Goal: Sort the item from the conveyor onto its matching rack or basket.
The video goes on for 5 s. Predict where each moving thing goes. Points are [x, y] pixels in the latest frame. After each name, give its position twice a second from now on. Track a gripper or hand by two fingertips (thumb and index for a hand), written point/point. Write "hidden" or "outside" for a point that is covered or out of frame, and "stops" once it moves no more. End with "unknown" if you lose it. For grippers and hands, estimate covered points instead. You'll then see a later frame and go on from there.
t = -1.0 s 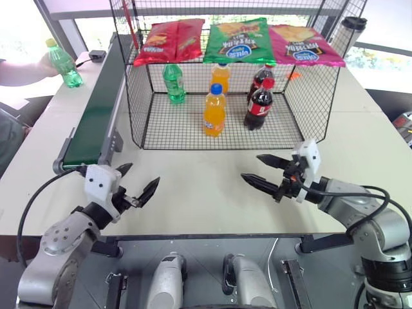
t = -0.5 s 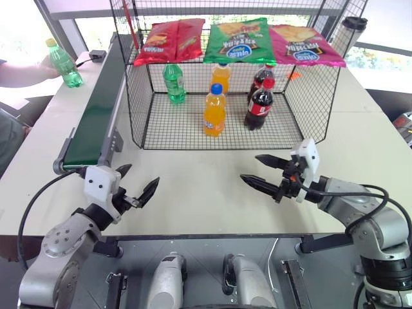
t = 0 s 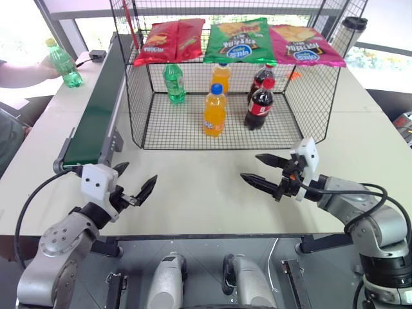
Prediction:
green soda bottle with yellow cap: [64, 64] [64, 64] [79, 57] [93, 49] [102, 45] [95, 61] [86, 79] [77, 99] [70, 115] [87, 113] [164, 105]
left gripper: [129, 162]/[157, 174] [129, 162]/[158, 174] [123, 153]/[153, 166] [117, 144]/[148, 158] [92, 124]/[129, 136] [51, 128]/[92, 129] [46, 127]/[87, 125] [48, 126]/[86, 124] [51, 125]/[84, 123] [76, 118]/[107, 119] [153, 110]/[179, 114]
right gripper: [255, 156]/[240, 174] [254, 155]/[239, 174] [253, 155]/[238, 174] [252, 154]/[237, 173] [251, 150]/[236, 169] [224, 145]/[212, 172] [221, 146]/[209, 174] [224, 147]/[211, 174] [225, 147]/[212, 174] [227, 147]/[213, 173] [250, 135]/[234, 158]
human hand: [61, 73]/[67, 60] [61, 73]/[67, 60] [51, 92]/[57, 82] [40, 110]/[48, 105] [27, 131]/[35, 130] outside outside outside outside outside outside

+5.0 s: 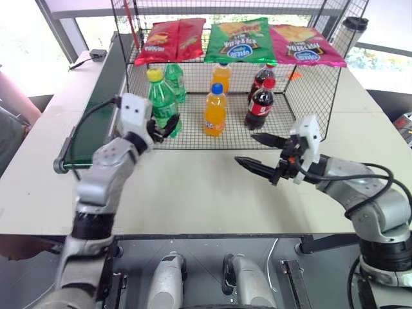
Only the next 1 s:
green soda bottle with yellow cap: [164, 105] [173, 97] [173, 107]
left gripper: [153, 110]/[179, 114] [162, 106]/[183, 105] [155, 107]/[186, 108]

